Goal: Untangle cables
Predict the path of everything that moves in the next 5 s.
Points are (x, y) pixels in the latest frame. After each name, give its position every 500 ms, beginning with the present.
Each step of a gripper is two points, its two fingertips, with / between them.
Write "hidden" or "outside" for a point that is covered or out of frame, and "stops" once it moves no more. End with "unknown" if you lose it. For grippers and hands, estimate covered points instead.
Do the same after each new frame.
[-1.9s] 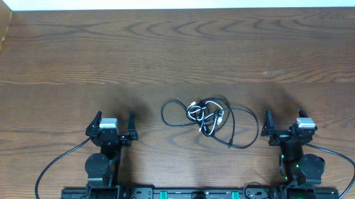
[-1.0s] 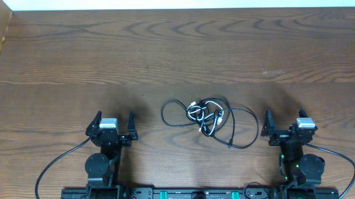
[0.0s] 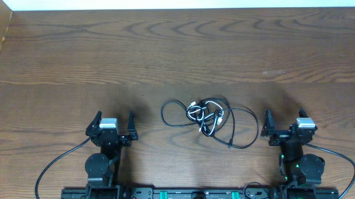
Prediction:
robot's left gripper: (102, 113)/(131, 113) (102, 113)/(131, 113) (102, 113)/(131, 113) (102, 113)/(131, 113) (102, 113)/(131, 113) (102, 113)/(131, 113) (102, 113)/(131, 113) (102, 113)/(130, 113) (105, 111)/(134, 113) (104, 105)/(134, 109) (107, 95)/(137, 99)

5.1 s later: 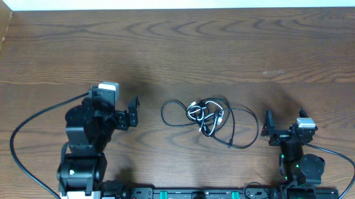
robot's left gripper: (107, 93)/(137, 97) (108, 87)/(137, 92) (105, 83)/(135, 87) (111, 82)/(140, 88) (112, 82)/(141, 88) (113, 83)/(142, 90) (138, 86)/(163, 100) (153, 88)/(174, 104) (162, 92)/(181, 109) (175, 99)/(191, 116) (185, 102)/(199, 120)

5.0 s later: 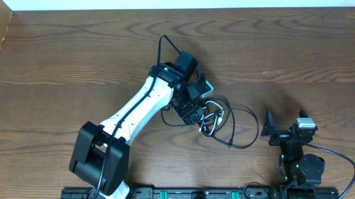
black cable: (211, 118) (211, 118) (211, 118) (211, 118) (211, 118) (206, 106) (201, 93) (198, 84) (193, 82) (189, 79) (172, 109)
white cable: (206, 115) (206, 115) (206, 115) (206, 115) (207, 115) (204, 102) (201, 89) (196, 79) (189, 77) (182, 75) (169, 103)
robot's left gripper: (185, 102)/(199, 120) (186, 102)/(199, 120) (185, 106)/(197, 122) (191, 109)/(196, 116) (193, 113)/(194, 113) (189, 94)/(189, 94) (187, 67)/(188, 68) (191, 50)/(192, 50) (191, 41)/(193, 41) (189, 38)/(191, 39) (189, 38)/(191, 39)

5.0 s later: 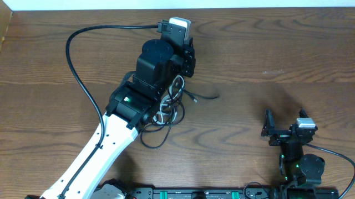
black cable: (172, 109) (175, 114) (175, 114) (175, 114) (175, 114) (175, 114) (175, 114) (175, 114) (172, 114) (171, 104) (179, 86)
white cable: (169, 103) (168, 107) (168, 107) (168, 107) (168, 107) (168, 107) (168, 107) (168, 107) (166, 108) (167, 98) (177, 79)
robot's left gripper: (189, 38)/(191, 39) (189, 40)/(190, 40) (168, 54)/(173, 54) (114, 66)/(139, 63) (96, 78)/(121, 72) (97, 88)/(121, 82) (99, 89)/(123, 84) (99, 89)/(122, 84) (99, 89)/(122, 84) (99, 90)/(122, 84) (111, 89)/(133, 84)
robot's right gripper: (268, 110)/(299, 110) (268, 111)/(299, 110) (268, 109)/(294, 111) (264, 108)/(288, 109) (243, 92)/(262, 92) (214, 93)/(227, 89) (203, 89)/(219, 87) (180, 93)/(194, 96) (169, 98)/(179, 102) (170, 87)/(170, 87) (195, 62)/(195, 62)

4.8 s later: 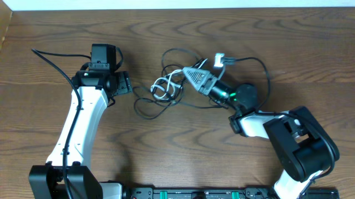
black cable: (175, 87) (185, 85) (189, 84) (189, 85) (187, 84) (182, 82) (177, 82) (173, 84) (171, 86) stops
white cable: (172, 81) (184, 77) (189, 75) (190, 75) (187, 74) (182, 71) (171, 73) (156, 80) (148, 83) stops
robot's left gripper: (100, 90)/(123, 84) (142, 85)/(161, 86) (162, 82)/(179, 89) (162, 80)/(179, 87) (164, 76)/(183, 83) (147, 73)/(168, 79) (111, 85)/(134, 84) (98, 92)/(120, 87) (109, 92)/(131, 87) (131, 90)/(152, 91) (131, 90)/(152, 91)
robot's right gripper: (186, 68)/(186, 68) (200, 61)/(200, 61) (199, 63)/(199, 63) (199, 64)/(199, 64) (199, 64)/(199, 64) (199, 65)/(199, 65) (197, 71)/(197, 71) (225, 64)/(225, 64) (224, 67)/(224, 67) (222, 70)/(223, 81) (220, 74)/(222, 88)

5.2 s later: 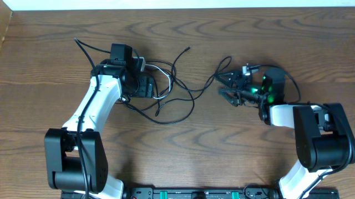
black cable: (169, 88) (169, 88) (169, 88) (169, 88) (169, 88) (169, 88) (170, 88) (181, 93) (189, 97) (191, 100) (194, 104)
white cable: (148, 83) (148, 83) (148, 83) (147, 83) (147, 83) (146, 81) (147, 74) (163, 75) (175, 76) (180, 78) (185, 80)
robot's left gripper: (131, 89)/(152, 91) (131, 89)/(152, 90) (129, 89)/(150, 90) (122, 98)/(144, 95) (121, 89)/(142, 84) (124, 93)/(144, 88) (133, 89)/(134, 89) (144, 72)/(145, 72) (165, 86)/(166, 87) (169, 84)/(169, 85) (170, 84)/(171, 84)
robot's right gripper: (215, 76)/(218, 91) (209, 75)/(214, 90) (222, 76)/(233, 90) (228, 75)/(241, 89) (229, 75)/(243, 88) (231, 74)/(245, 88) (231, 74)/(245, 88) (223, 69)/(239, 74) (212, 83)/(224, 72) (206, 87)/(216, 73) (206, 85)/(211, 76)

